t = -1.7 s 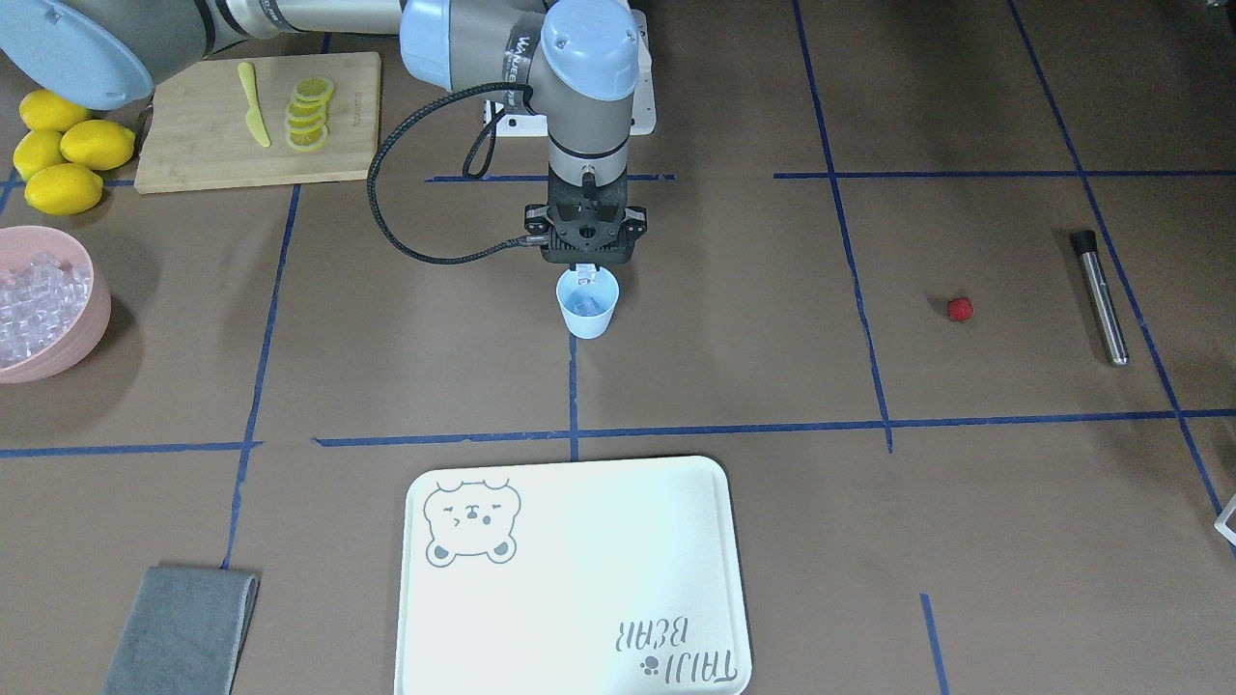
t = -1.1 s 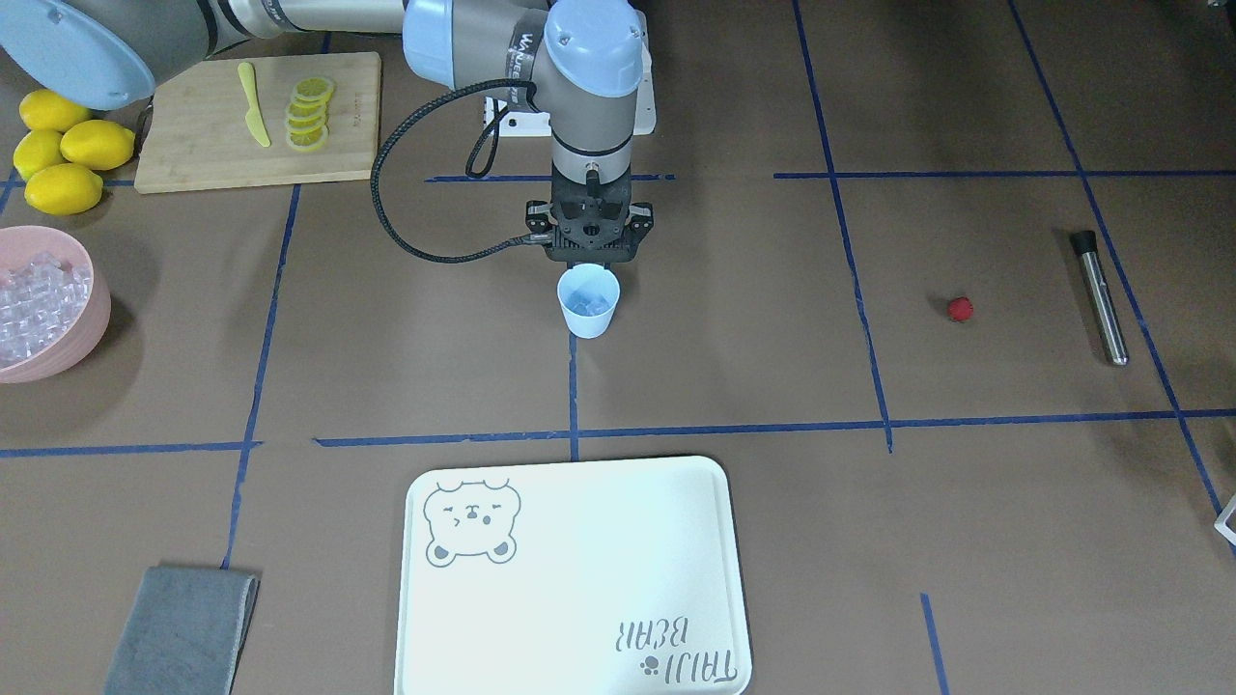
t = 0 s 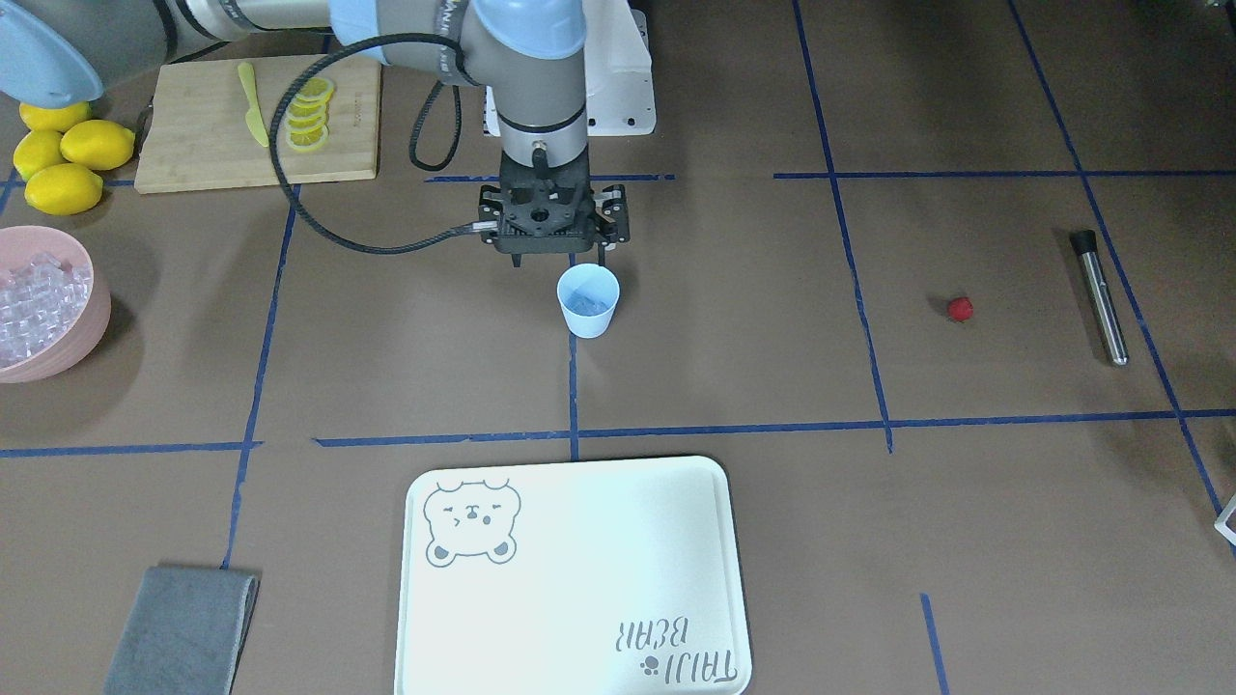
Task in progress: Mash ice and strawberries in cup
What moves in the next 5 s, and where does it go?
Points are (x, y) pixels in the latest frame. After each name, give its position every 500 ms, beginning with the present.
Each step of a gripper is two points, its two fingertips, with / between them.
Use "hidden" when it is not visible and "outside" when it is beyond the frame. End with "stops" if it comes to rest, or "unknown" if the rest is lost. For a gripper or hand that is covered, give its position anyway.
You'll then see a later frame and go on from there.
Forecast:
red strawberry: (958, 309) (958, 309) (958, 309) (958, 309) (958, 309) (958, 309) (958, 309) (957, 305) (956, 298) (954, 290) (859, 281)
robot's left gripper: outside (1163, 234)/(1093, 235) (1046, 252)/(978, 255) (992, 304)/(930, 306) (994, 316)/(935, 320) (994, 316)/(935, 320) (990, 314)/(931, 319) (986, 314)/(930, 318) (971, 317)/(940, 320) (961, 301)/(941, 301) (909, 281)/(887, 283)
robot's right gripper: (594, 258)/(518, 260) (451, 274)/(366, 282) (265, 281)/(172, 298) (41, 277)/outside outside outside outside outside outside outside outside

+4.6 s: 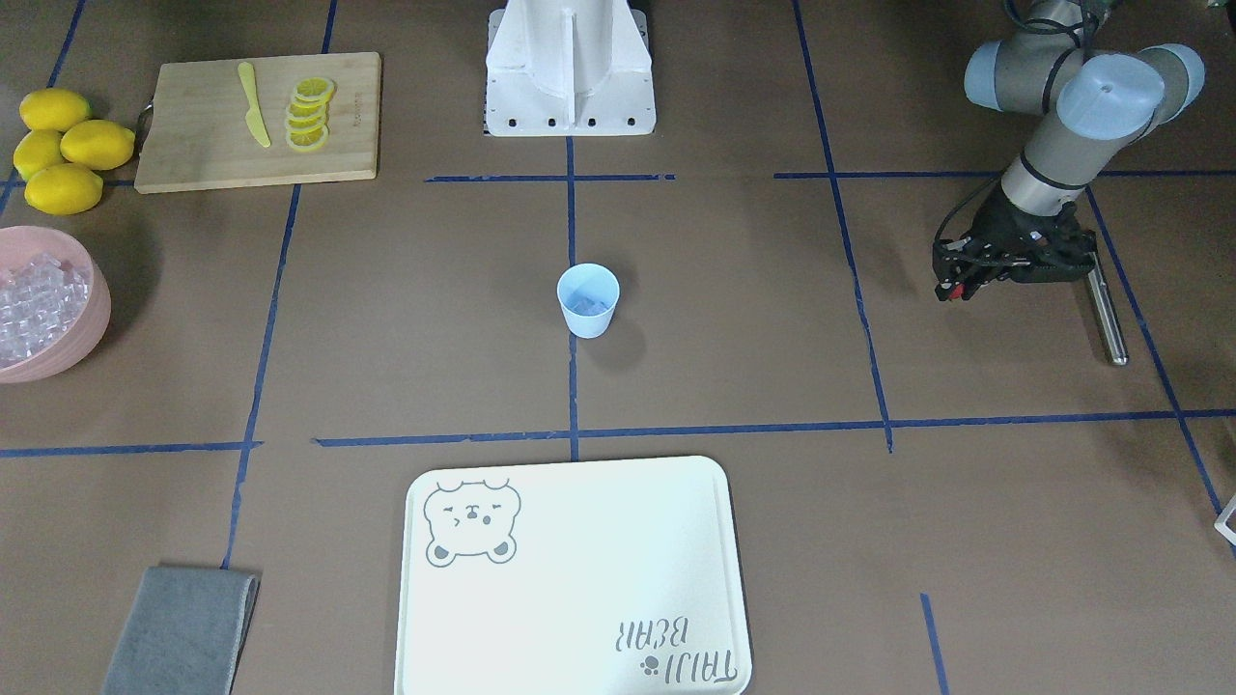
red strawberry: (954, 290) (848, 280) (742, 271) (673, 267) (617, 265) (593, 279) (588, 288) (589, 291) (590, 300) (591, 308) (591, 311)
robot's left gripper: (959, 298)/(939, 299) (898, 281)/(876, 283) (758, 276)/(735, 279) (662, 270)/(639, 274) (615, 276)/(592, 279) (599, 289)/(576, 292) (597, 299)/(575, 302) (607, 294)/(570, 299) (632, 278)/(563, 286) (746, 279)/(671, 282) (937, 301)/(859, 297)

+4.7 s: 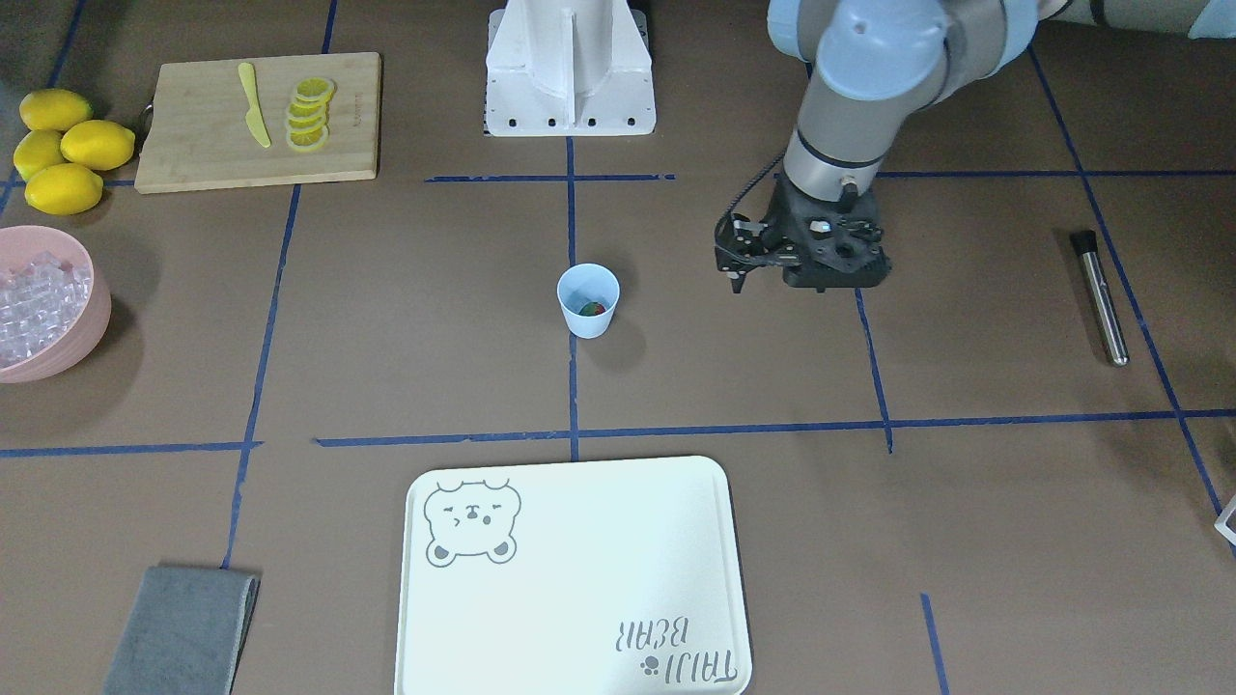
robot's left gripper: (811, 290)/(735, 290) (1028, 299)/(949, 292) (1205, 289)/(1126, 282) (1220, 324)/(1151, 323) (1157, 324)/(1095, 327) (1149, 314)/(1089, 318) (1145, 317)/(1086, 321) (1143, 318)/(1084, 322) (1132, 323)/(1073, 326) (1129, 323)/(1073, 324) (1115, 326)/(1080, 326)

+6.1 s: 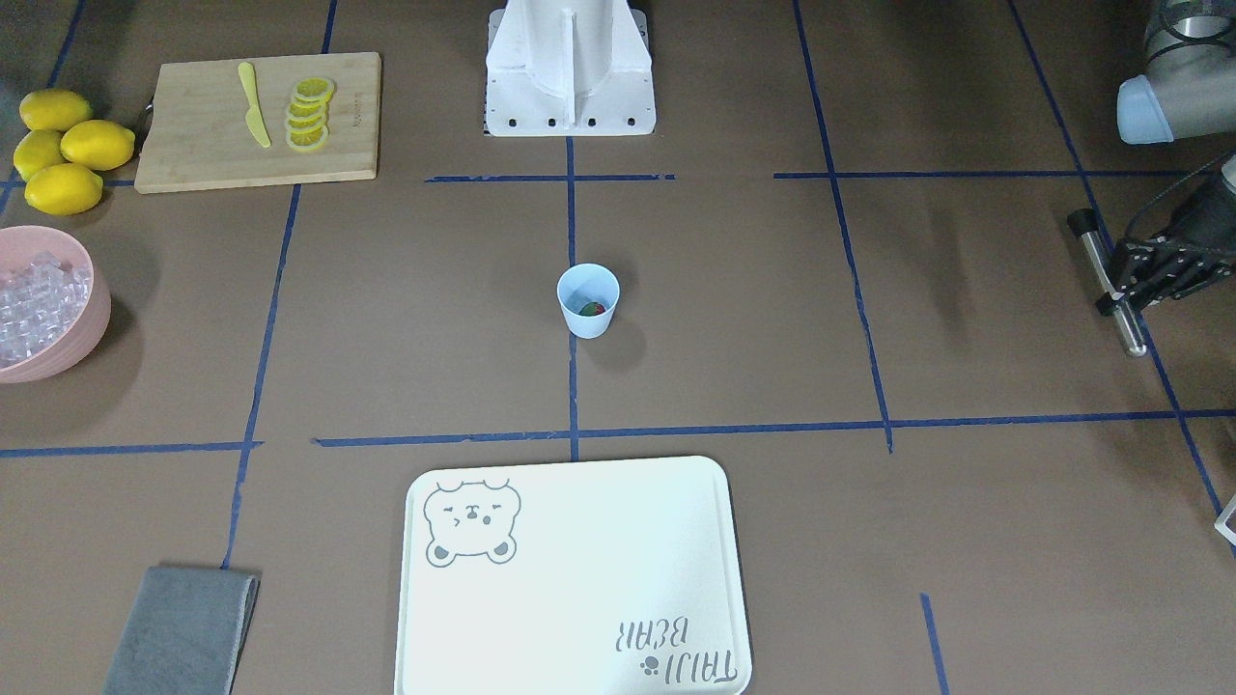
black-tipped steel muddler: (1109, 282) (1061, 314) (919, 278) (762, 232) (666, 211) (613, 209) (608, 232) (610, 260) (607, 272) (601, 275) (596, 278)
robot's left gripper: (1120, 317)/(1101, 314) (1088, 350)/(1063, 343) (897, 373)/(869, 362) (773, 292)/(745, 275) (650, 192)/(625, 172) (615, 220)/(591, 202) (618, 256)/(592, 240) (625, 283)/(600, 269) (617, 283)/(592, 270) (610, 285)/(586, 273) (604, 295)/(580, 284)

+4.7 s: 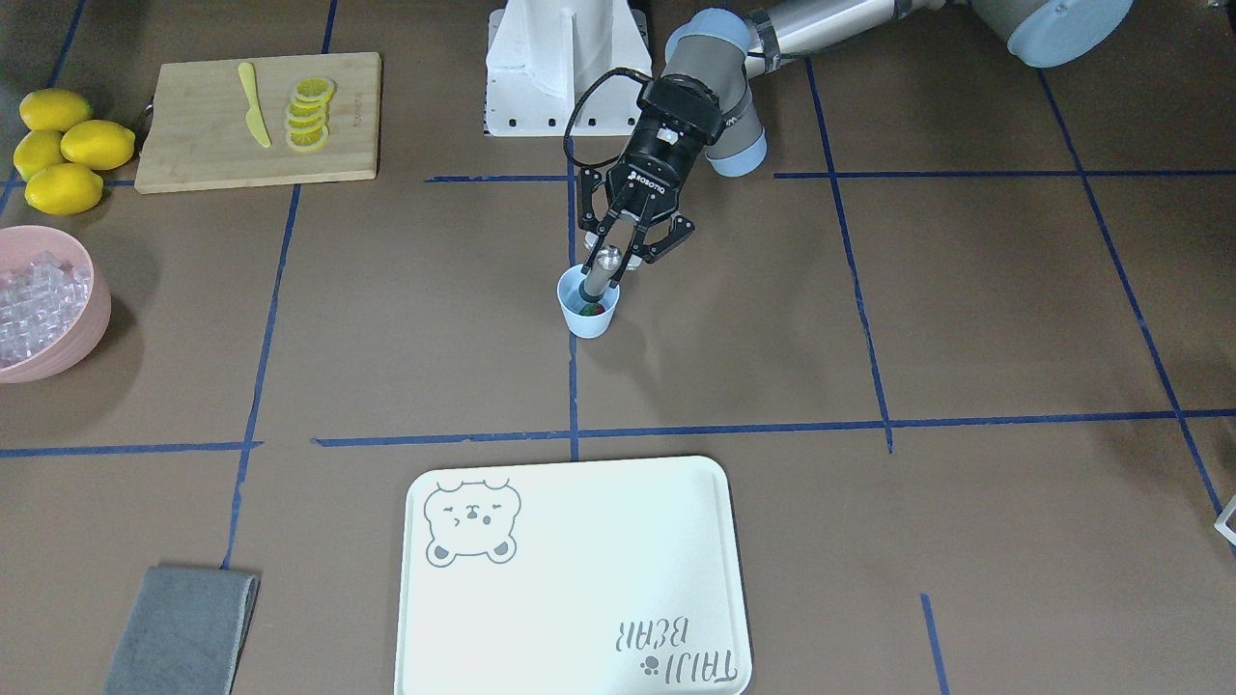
black-tipped steel muddler: (599, 276) (595, 279) (591, 283) (584, 277) (567, 225) (649, 253) (767, 310) (881, 354) (972, 337) (1064, 320) (1150, 303)
robot's left gripper: (608, 289)/(584, 277) (602, 300)/(579, 289) (598, 306)/(575, 295) (590, 298)/(566, 286) (571, 247)/(547, 232) (589, 246)/(561, 227) (725, 355)/(699, 336) (921, 403)/(899, 394) (1118, 362)/(1100, 362) (1161, 330)/(1140, 331) (1166, 338)/(1143, 339)

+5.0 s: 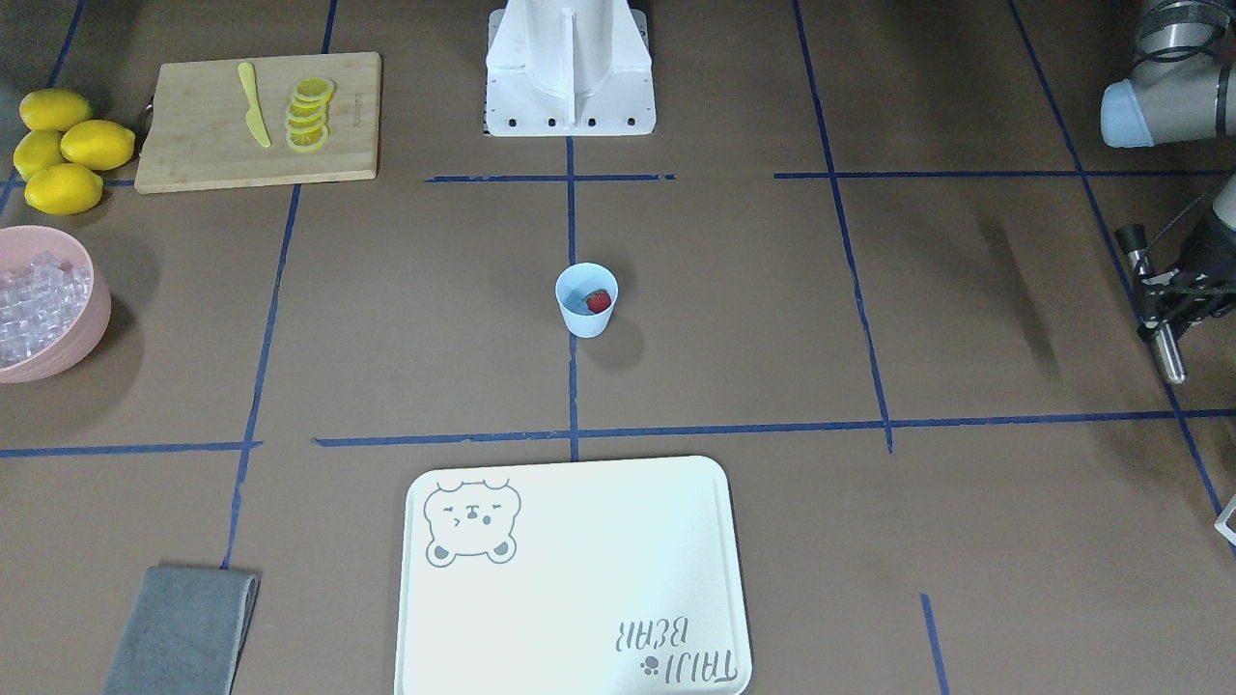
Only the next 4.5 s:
black-tipped steel muddler: (1151, 303) (1133, 308) (1115, 312) (1105, 315) stops
robot's left gripper: (1168, 338)/(1145, 339) (1147, 333)/(1125, 334) (1148, 330)/(1124, 331) (1173, 323)/(1106, 326) (1198, 298)/(1120, 294) outside/(1232, 228) outside outside stops

